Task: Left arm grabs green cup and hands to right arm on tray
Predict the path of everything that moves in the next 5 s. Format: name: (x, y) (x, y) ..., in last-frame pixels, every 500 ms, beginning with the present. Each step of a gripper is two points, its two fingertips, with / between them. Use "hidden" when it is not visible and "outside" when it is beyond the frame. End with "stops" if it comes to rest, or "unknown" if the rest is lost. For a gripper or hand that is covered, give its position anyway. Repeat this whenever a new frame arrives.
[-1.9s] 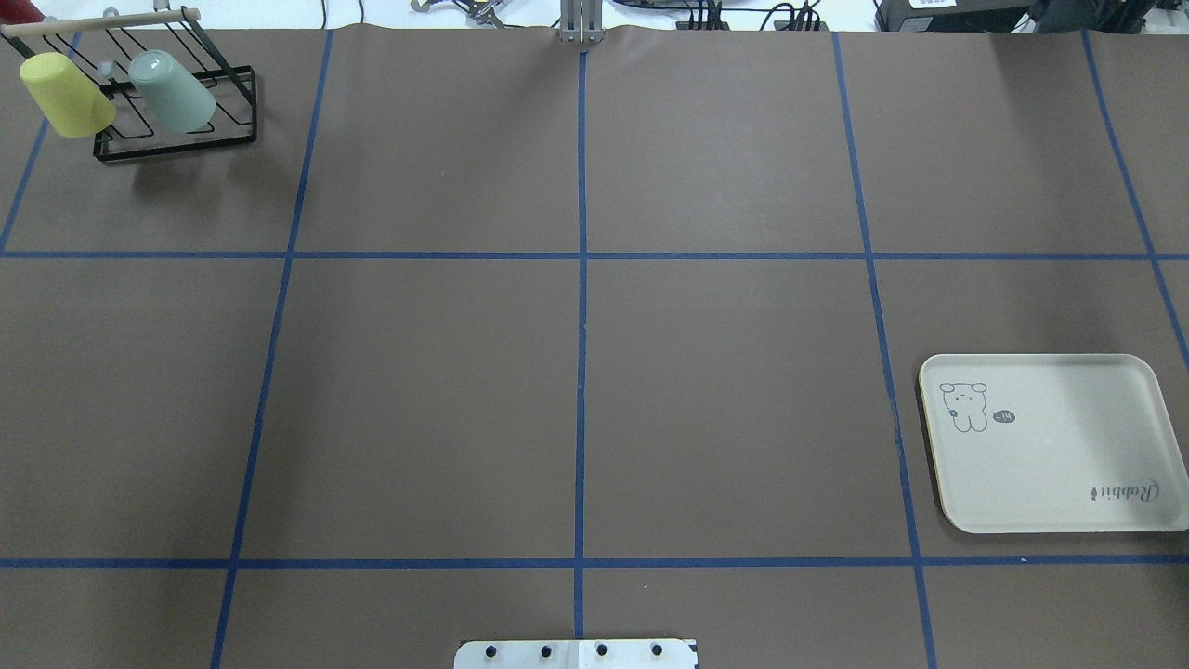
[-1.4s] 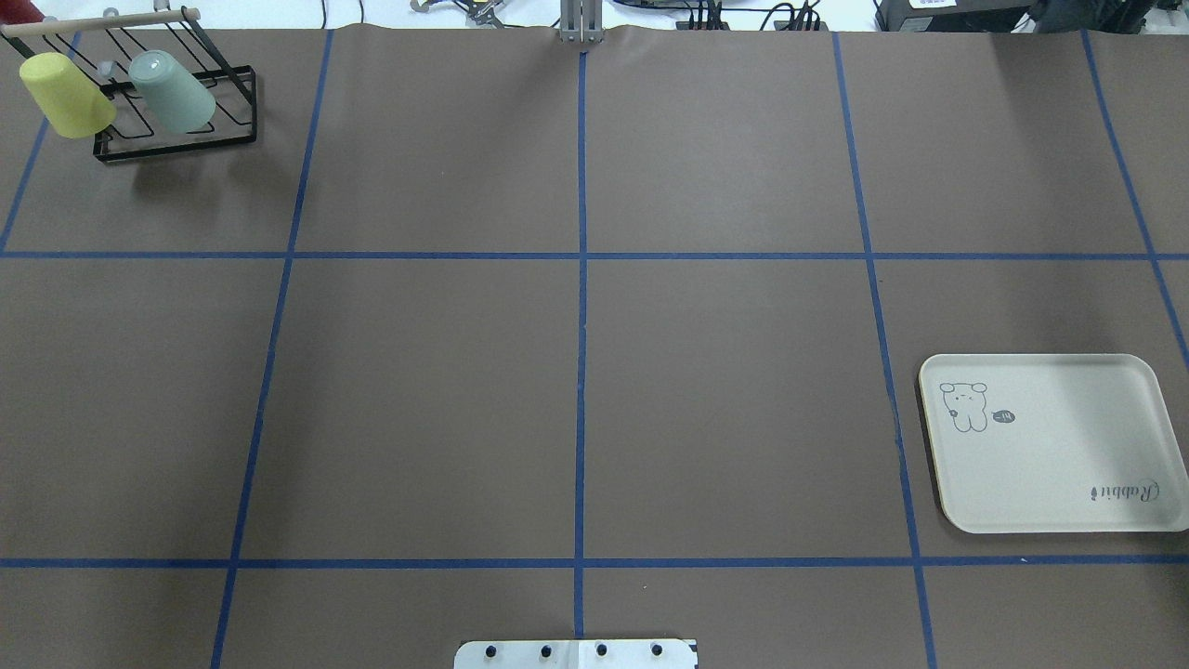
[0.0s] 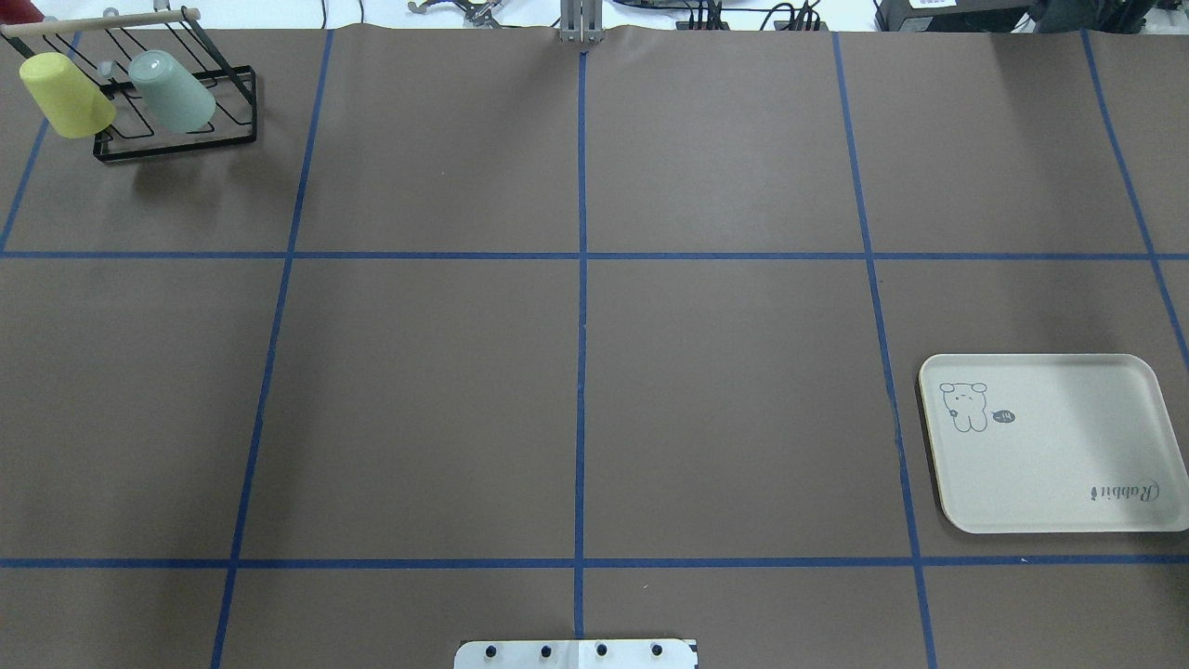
pale green cup: (173, 91) (173, 91) (173, 91) (173, 91) (173, 91) (173, 91) (173, 91) (173, 91) (173, 91) (171, 88) (156, 64)
robot's left gripper: outside outside outside/(23, 146) (83, 86)/(155, 90) (121, 94)/(189, 100) (121, 84)/(190, 92) (127, 79)/(196, 87) (125, 74)/(193, 83) (125, 76)/(192, 84) (135, 79)/(193, 87) (116, 48)/(167, 53)

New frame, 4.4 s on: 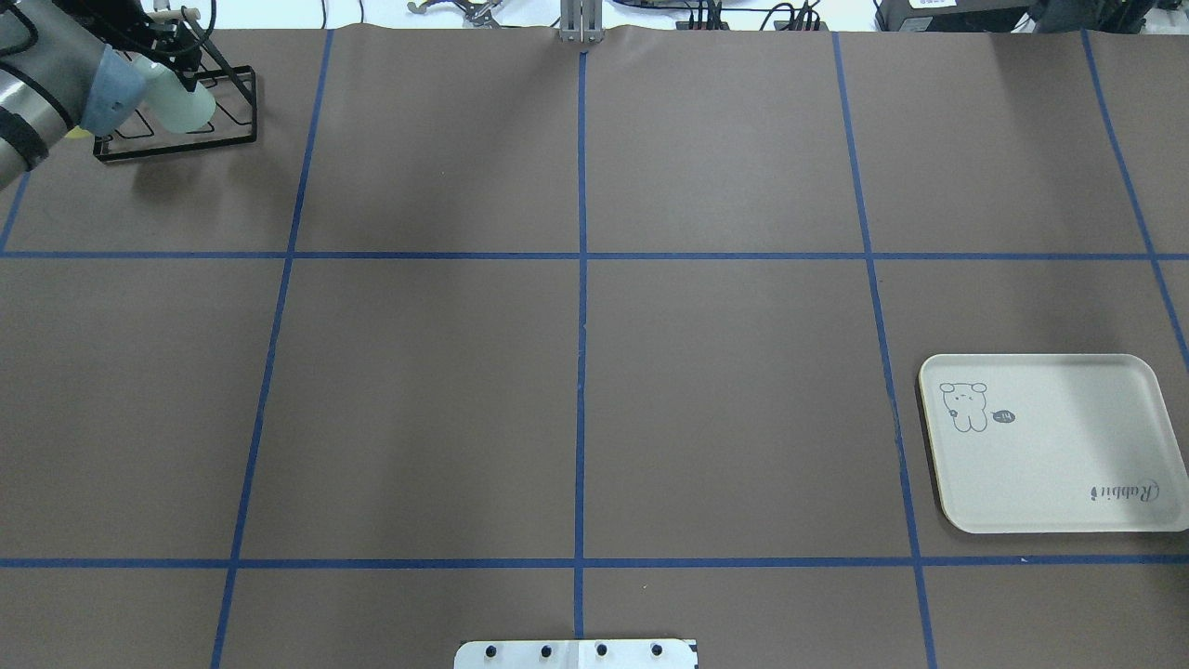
pale green cup: (173, 91) (166, 77) (131, 29) (137, 28) (198, 48) (327, 95) (423, 96) (502, 75) (521, 129) (575, 195) (628, 212)
robot's left gripper: (132, 79)/(193, 86) (133, 66)/(182, 72) outside outside (162, 56)/(218, 27) (303, 116)/(355, 71) (403, 119)/(443, 57) (481, 116)/(502, 33) (481, 174)/(489, 89) (563, 260)/(567, 176) (601, 270)/(605, 182)
robot's right gripper: outside outside outside outside outside (1150, 246)/outside (1062, 244)/(1114, 242) (956, 215)/(995, 238) (891, 215)/(919, 250) (843, 196)/(860, 250) (785, 227)/(775, 300)

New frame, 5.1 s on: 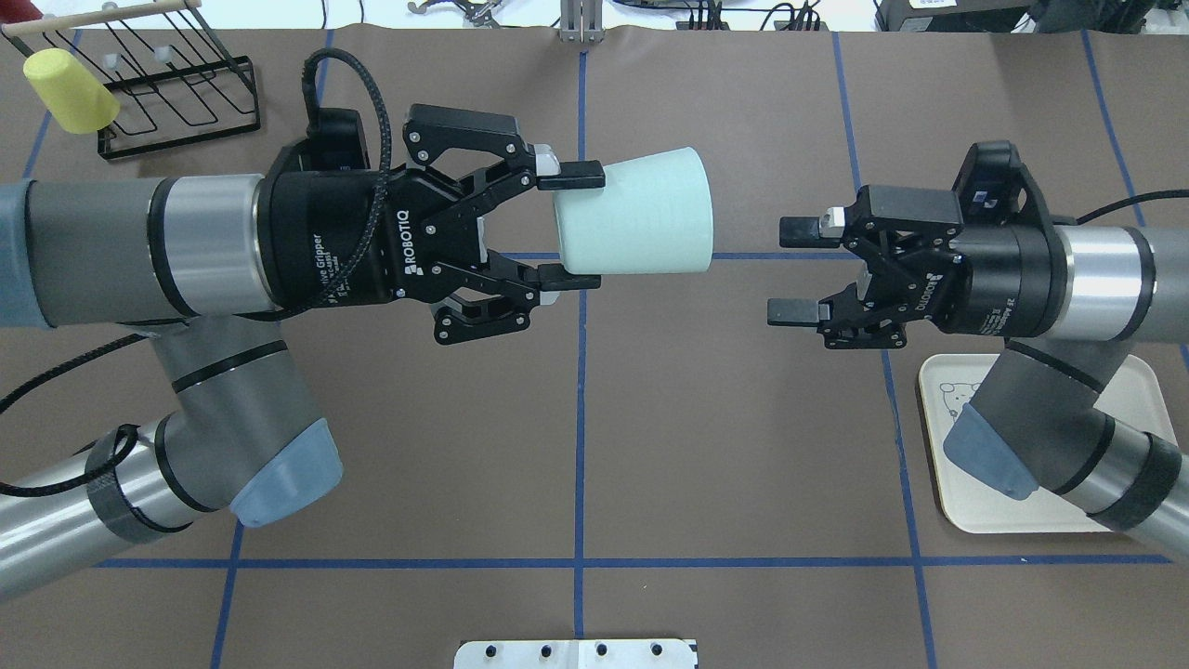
pale green cup: (635, 214) (676, 226) (713, 235) (741, 243) (741, 251) (738, 261) (740, 268) (759, 270) (808, 288) (875, 331) (935, 335)
robot's left gripper: (606, 270)/(610, 182) (645, 283)/(650, 194) (687, 294)/(694, 206) (710, 300)/(719, 213) (709, 310)/(719, 225) (706, 314)/(716, 229) (702, 318)/(713, 223) (677, 321)/(688, 200) (537, 240)/(558, 135) (359, 164)/(397, 77) (250, 157)/(287, 85)
robot's right gripper: (780, 233)/(768, 307) (762, 257)/(739, 332) (748, 256)/(724, 329) (733, 264)/(713, 324) (722, 281)/(712, 309) (729, 284)/(719, 310) (727, 298)/(726, 303) (738, 301)/(736, 306) (801, 310)/(800, 313) (873, 342)/(874, 343) (941, 341)/(942, 341)

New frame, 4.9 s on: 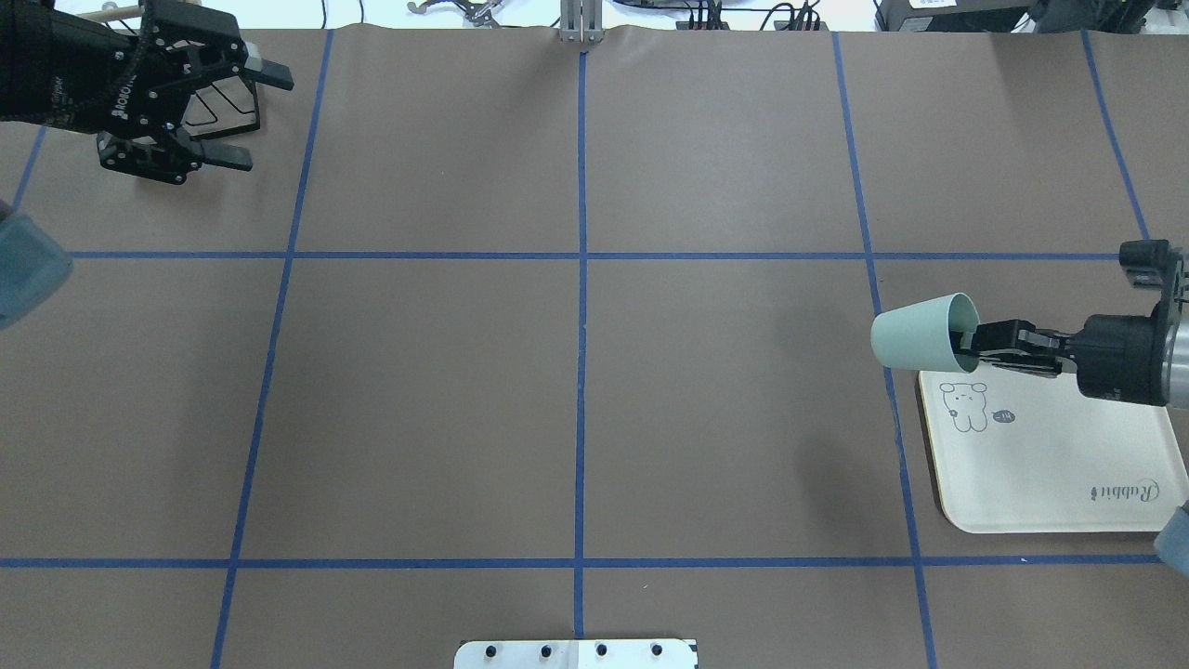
pale green cup: (925, 334) (993, 336) (1057, 375) (1074, 399) stops
robot's left gripper: (257, 157)/(294, 84) (239, 155)/(277, 83) (236, 152)/(274, 79) (236, 151)/(274, 78) (237, 151)/(274, 78) (199, 153)/(239, 89) (36, 162)/(92, 133) outside outside outside outside
robot's right gripper: (930, 343)/(931, 343) (1011, 346)/(1013, 347) (1068, 383)/(1071, 383) (1083, 405)/(1086, 405) (1086, 404)/(1091, 405) (1093, 370)/(1149, 378) (1175, 310)/outside outside outside outside outside

